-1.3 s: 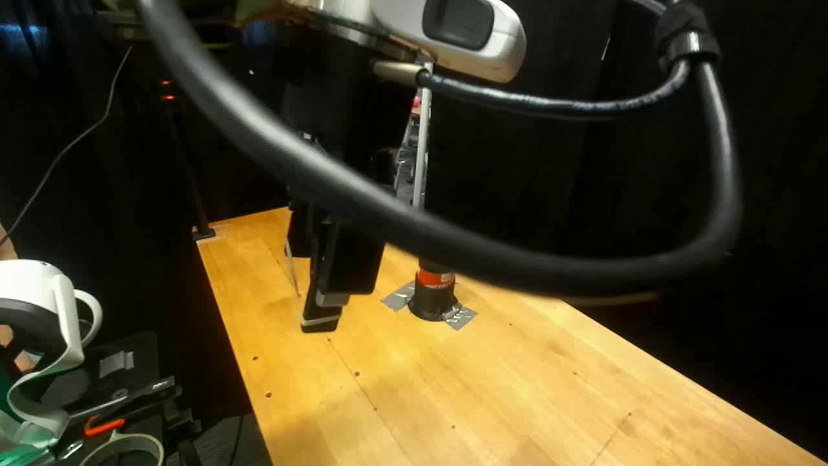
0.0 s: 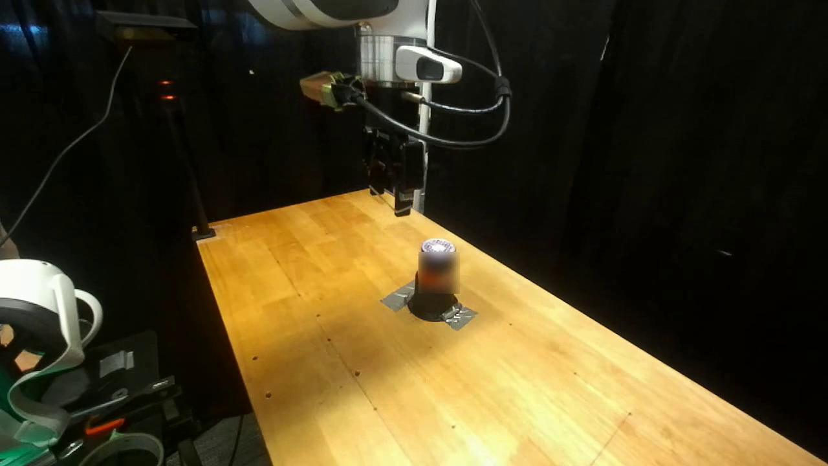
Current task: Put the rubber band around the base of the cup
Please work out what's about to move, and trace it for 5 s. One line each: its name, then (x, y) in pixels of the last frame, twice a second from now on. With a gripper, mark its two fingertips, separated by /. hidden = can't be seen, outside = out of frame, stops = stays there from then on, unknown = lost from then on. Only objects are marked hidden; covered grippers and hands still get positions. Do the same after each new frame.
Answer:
rubber band: (389, 199) (411, 216) (433, 232) (449, 246) (442, 252) (435, 257) (425, 269) (418, 273) (416, 265) (419, 249) (423, 234)
gripper: (404, 216)/(379, 196) (430, 219)/(408, 198) (448, 241)/(426, 219) (465, 264)/(443, 240) (456, 273)/(433, 249) (447, 274)/(425, 249) (433, 286)/(412, 257) (428, 289)/(417, 272) (421, 278)/(420, 276) (420, 248)/(418, 245) (434, 240)/(432, 238)

